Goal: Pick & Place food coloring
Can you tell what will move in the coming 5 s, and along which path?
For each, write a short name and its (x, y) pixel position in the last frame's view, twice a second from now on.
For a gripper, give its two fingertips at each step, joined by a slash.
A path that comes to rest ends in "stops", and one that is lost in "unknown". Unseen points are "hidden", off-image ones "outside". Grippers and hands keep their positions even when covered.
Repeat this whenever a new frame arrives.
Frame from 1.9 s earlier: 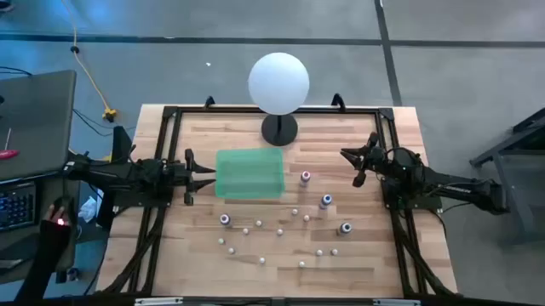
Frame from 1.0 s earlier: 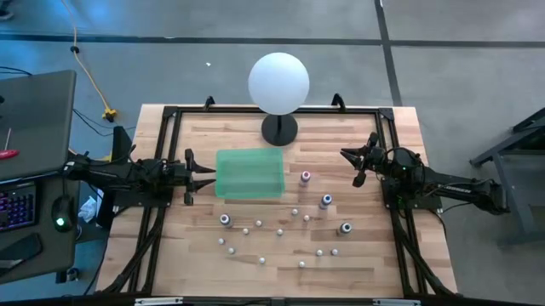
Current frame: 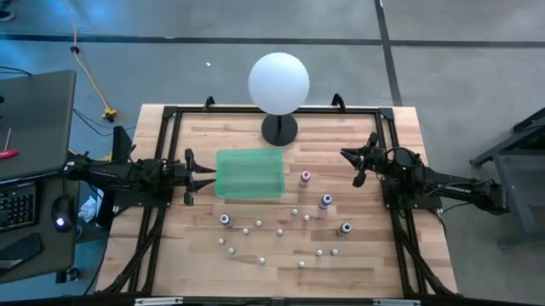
pink food coloring bottle: (305, 178) (305, 178) (305, 178) (305, 178) (305, 178) (305, 178) (305, 178) (302, 170) (285, 151) hidden hidden
robot's left gripper: (216, 172)/(216, 180) (215, 171)/(216, 179) (215, 172)/(215, 180) (212, 163)/(212, 171) (210, 153)/(211, 160) (204, 147)/(206, 154) (203, 143)/(205, 150) (203, 143)/(205, 149) (203, 143)/(205, 149) (204, 144)/(206, 151) (206, 147)/(208, 154)
robot's right gripper: (340, 152)/(340, 150) (340, 152)/(340, 150) (340, 152)/(340, 150) (343, 148)/(343, 146) (345, 146)/(346, 142) (308, 167)/(308, 159) (299, 176)/(299, 169) (298, 173)/(298, 172) (281, 143)/(282, 142) (264, 146)/(265, 144) (265, 145)/(267, 141)

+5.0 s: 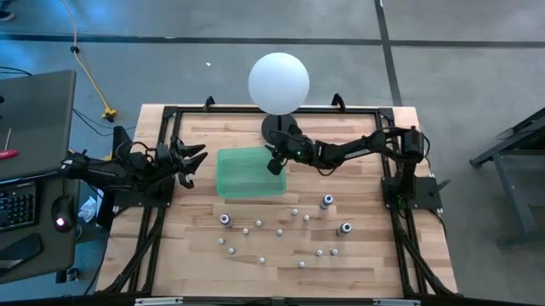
purple food coloring bottle: (226, 220) (226, 220) (226, 220) (226, 220) (226, 220) (234, 207) (246, 185) (259, 163) (264, 154) stops
robot's left gripper: (206, 147)/(208, 154) (217, 180)/(215, 188) (222, 205)/(218, 212) (227, 214)/(222, 221) (227, 216)/(224, 220) (228, 215)/(227, 217) (250, 176)/(250, 178) (263, 150)/(264, 152) (267, 147)/(267, 148) (266, 141)/(269, 147) (262, 131)/(265, 139)
robot's right gripper: (265, 145)/(267, 141) (265, 138)/(267, 133) (271, 141)/(273, 137) (270, 145)/(272, 141) (270, 145)/(272, 141) (271, 146)/(273, 142) (271, 145)/(272, 141) (276, 148)/(277, 143) (283, 172)/(283, 167) (301, 187)/(301, 182) (324, 200)/(325, 196)

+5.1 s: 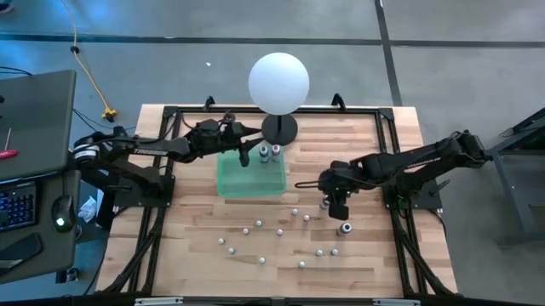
blue food coloring bottle: (326, 201) (321, 200) (314, 198) (291, 184) (271, 164) hidden hidden (276, 161) stops
robot's left gripper: (261, 131)/(264, 138) (261, 131)/(264, 138) (256, 123)/(260, 130) (238, 113)/(242, 121) (235, 118)/(238, 126) (235, 122)/(238, 131) (235, 124)/(238, 133) (235, 124)/(238, 133) (235, 128)/(238, 136) (238, 135)/(239, 144) (238, 133)/(240, 142)
robot's right gripper: (324, 200)/(325, 196) (327, 201)/(328, 196) (324, 198)/(324, 196) (297, 183)/(297, 181) (276, 161)/(276, 159) (277, 158)/(277, 157) (276, 158)/(278, 152) (296, 165)/(298, 157) (330, 216)/(332, 208) (343, 226)/(344, 221) (345, 229)/(346, 224)

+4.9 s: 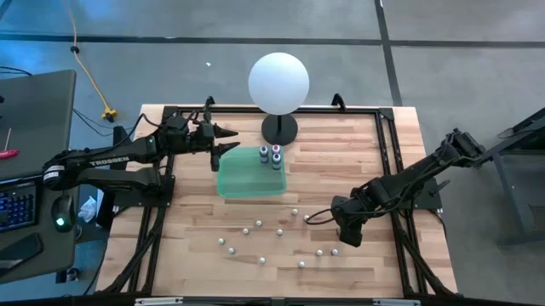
dark food coloring bottle: hidden (342, 229) (330, 223) (300, 193) (276, 172) hidden hidden hidden hidden (265, 156) (265, 156)
robot's left gripper: (238, 134)/(240, 142) (238, 132)/(240, 141) (238, 132)/(240, 141) (238, 132)/(240, 141) (238, 132)/(240, 141) (237, 138)/(239, 146) (237, 139)/(238, 148) (237, 139)/(238, 148) (233, 148)/(234, 156) (234, 155)/(235, 163) (250, 154)/(251, 158)
robot's right gripper: (345, 229)/(347, 224) (343, 227)/(343, 223) (333, 223)/(333, 220) (304, 183)/(304, 181) (276, 169)/(275, 167) (266, 160)/(265, 158) (271, 155)/(270, 153) (270, 153)/(267, 147) (272, 151)/(268, 144) (293, 166)/(293, 161) (294, 172)/(294, 171)

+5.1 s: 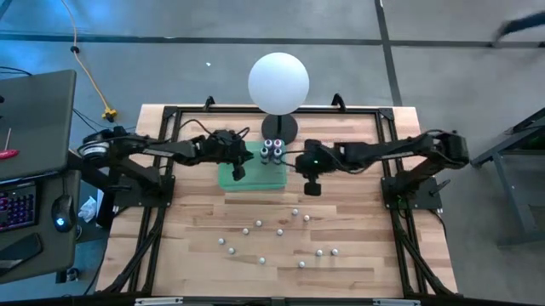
small white-capped vial: (258, 224) (258, 224) (258, 224) (258, 224) (258, 224) (258, 224) (258, 224) (259, 222) (265, 217) (259, 174) (239, 155)
robot's left gripper: (253, 155)/(254, 157) (264, 155)/(264, 155) (259, 155)/(259, 155) (250, 189)/(249, 190) (253, 209)/(250, 217) (260, 219)/(257, 227) (262, 221)/(259, 229) (261, 221)/(259, 228) (266, 219)/(265, 221) (264, 174)/(265, 177) (237, 146)/(238, 149)
robot's right gripper: (296, 172)/(296, 171) (298, 170)/(298, 170) (298, 172)/(298, 172) (290, 181)/(290, 180) (286, 192)/(286, 189) (288, 205)/(288, 203) stops

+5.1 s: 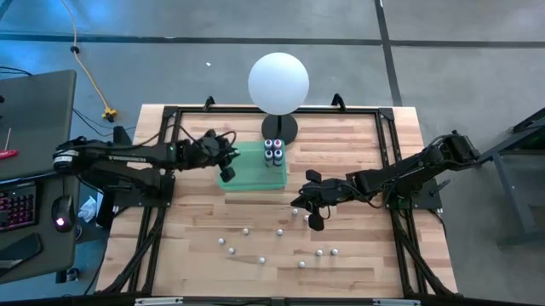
small white-capped vial: (235, 153) (228, 155) (231, 152) (242, 149) (257, 151) stops
robot's left gripper: (237, 150)/(238, 153) (227, 151)/(229, 153) (231, 151)/(233, 153) (244, 149)/(245, 151) (260, 150)/(261, 152) (260, 147)/(264, 152) (256, 143)/(259, 148) (242, 155)/(243, 161) stops

